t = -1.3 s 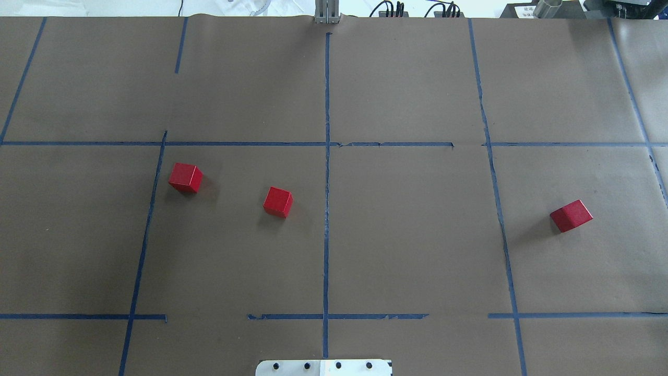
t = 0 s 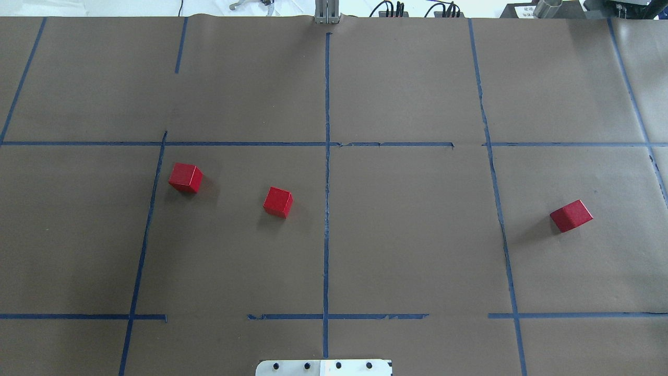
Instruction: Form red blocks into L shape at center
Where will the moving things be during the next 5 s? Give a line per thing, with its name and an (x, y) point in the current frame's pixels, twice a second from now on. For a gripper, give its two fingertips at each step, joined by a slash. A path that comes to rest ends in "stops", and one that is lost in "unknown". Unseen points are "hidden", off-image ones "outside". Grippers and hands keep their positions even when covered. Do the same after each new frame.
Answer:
red cube: (571, 216) (571, 216) (571, 216) (571, 216) (571, 216) (571, 216) (571, 216) (570, 217) (508, 219) (415, 220) (350, 228)
robot's right gripper: outside outside outside (652, 208)/outside (605, 208)/(637, 193) (573, 217)/(607, 202) (565, 220)/(599, 206) (562, 219)/(590, 207) (530, 211)/(550, 204) (410, 219)/(432, 217) (337, 226)/(361, 227)

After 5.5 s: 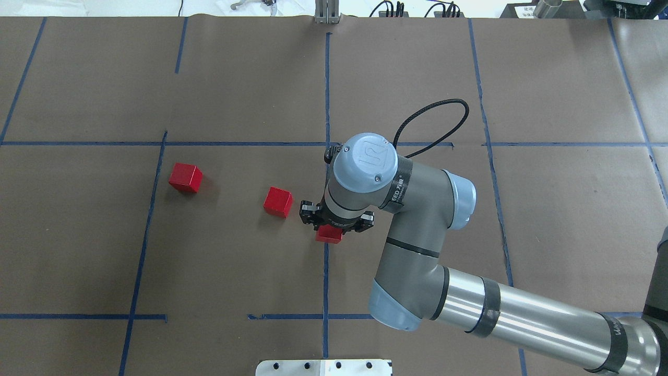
robot's left gripper: outside outside outside outside outside outside outside/(33, 161) (124, 157)/(155, 172) (195, 178)/(229, 191) (227, 187)/(262, 198) (250, 198)/(285, 205)
robot's right gripper: (322, 227)/(345, 230) (317, 226)/(340, 229) (318, 227)/(341, 229) (319, 228)/(342, 229) (317, 229)/(344, 231) (313, 216)/(353, 219) (356, 205)/(398, 210) (417, 216)/(458, 216) (468, 215)/(510, 214) (479, 214)/(521, 213) (479, 214)/(521, 212)

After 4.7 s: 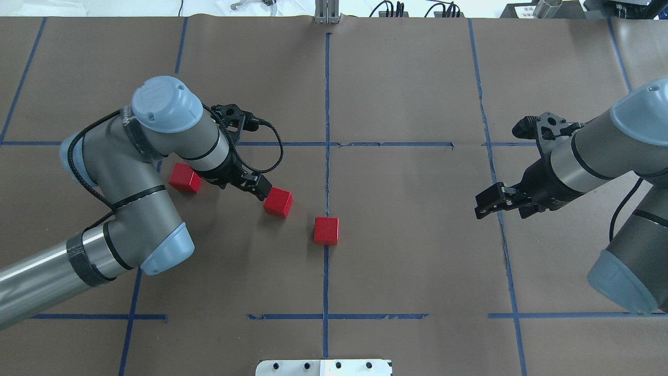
red cube: (278, 203) (278, 203) (278, 203) (281, 200) (291, 191) (310, 192) (322, 199) (325, 204) stops
robot's left gripper: (236, 191)/(271, 200) (254, 200)/(289, 206) (260, 201)/(294, 208) (268, 202)/(290, 206) (282, 188)/(304, 192) (305, 190)/(327, 190) (314, 203)/(336, 202) (316, 208)/(339, 207) stops

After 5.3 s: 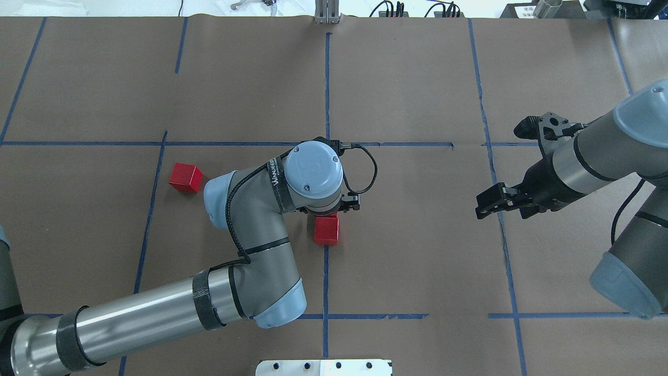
red cube: (186, 178) (186, 178) (186, 178) (186, 178) (186, 178) (186, 178) (186, 178) (186, 178) (188, 178) (201, 171) (228, 171)
robot's left gripper: (314, 210)/(341, 210) (306, 205)/(346, 203) (252, 177)/(291, 179) (178, 149)/(216, 153) (153, 149)/(191, 153) (161, 163)/(199, 167) (168, 171)/(203, 176) (171, 175)/(203, 179) (175, 178)/(203, 182) (183, 171)/(205, 170) (221, 178)/(240, 163)

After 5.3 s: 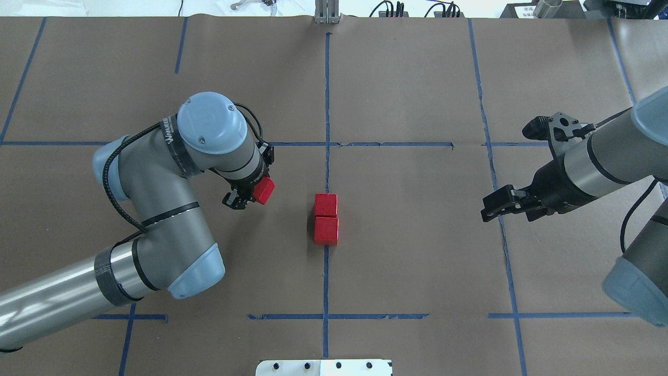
red cube: (259, 188) (276, 200) (289, 204) (295, 204) (299, 205) (300, 205) (302, 206) stops
robot's left gripper: (252, 199)/(265, 179) (272, 210)/(278, 187) (290, 215)/(292, 192) (297, 216)/(297, 194) (301, 216)/(301, 194) (302, 218)/(302, 196) (304, 219)/(304, 196) (307, 220)/(307, 197) (307, 229)/(308, 191) (306, 223)/(309, 185) (266, 208)/(281, 168)
robot's right gripper: (485, 217)/(527, 215) (486, 217)/(527, 215) (485, 217)/(527, 215) (486, 217)/(528, 215) (486, 217)/(528, 215) (486, 217)/(528, 215) (486, 217)/(528, 215) (486, 217)/(528, 216) (486, 217)/(528, 216) (487, 214)/(529, 213) (514, 179)/(556, 183)

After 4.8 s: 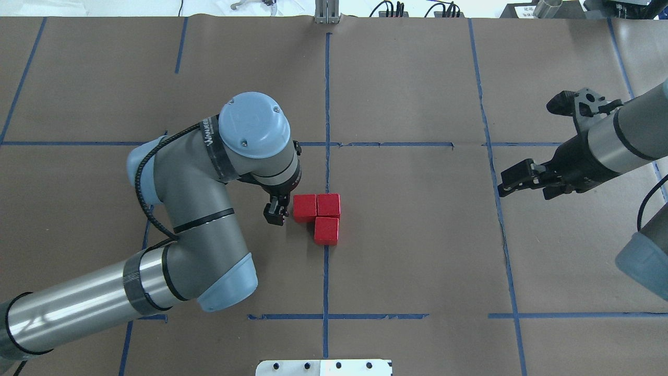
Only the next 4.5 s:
robot's left gripper: (285, 214)/(295, 173) (217, 198)/(242, 161) (122, 171)/(162, 144) (10, 149)/(59, 138) outside outside outside outside outside outside
robot's right gripper: (501, 194)/(543, 195) (555, 155)/(596, 159) (621, 136)/(661, 135) (667, 128)/outside outside outside outside stops

